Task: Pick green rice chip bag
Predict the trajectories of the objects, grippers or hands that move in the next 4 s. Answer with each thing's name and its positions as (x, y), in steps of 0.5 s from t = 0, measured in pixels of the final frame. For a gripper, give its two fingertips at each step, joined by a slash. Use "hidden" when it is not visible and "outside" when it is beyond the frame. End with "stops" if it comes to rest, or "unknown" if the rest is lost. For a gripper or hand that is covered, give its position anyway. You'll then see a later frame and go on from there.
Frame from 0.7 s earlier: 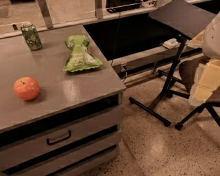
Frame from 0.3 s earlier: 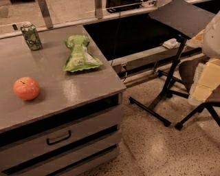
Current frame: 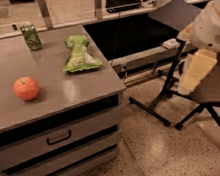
green rice chip bag: (81, 55) (81, 55) (81, 55) (81, 55) (81, 55) (81, 55) (80, 54) (79, 53) (78, 51)
robot gripper: (183, 93)/(177, 39) (134, 64)/(131, 21) (100, 42)/(105, 10) (81, 36)/(99, 15) (68, 39)/(95, 23) (58, 45)/(92, 32) (58, 50)/(89, 39) (64, 53)/(86, 43) (70, 56)/(83, 48)

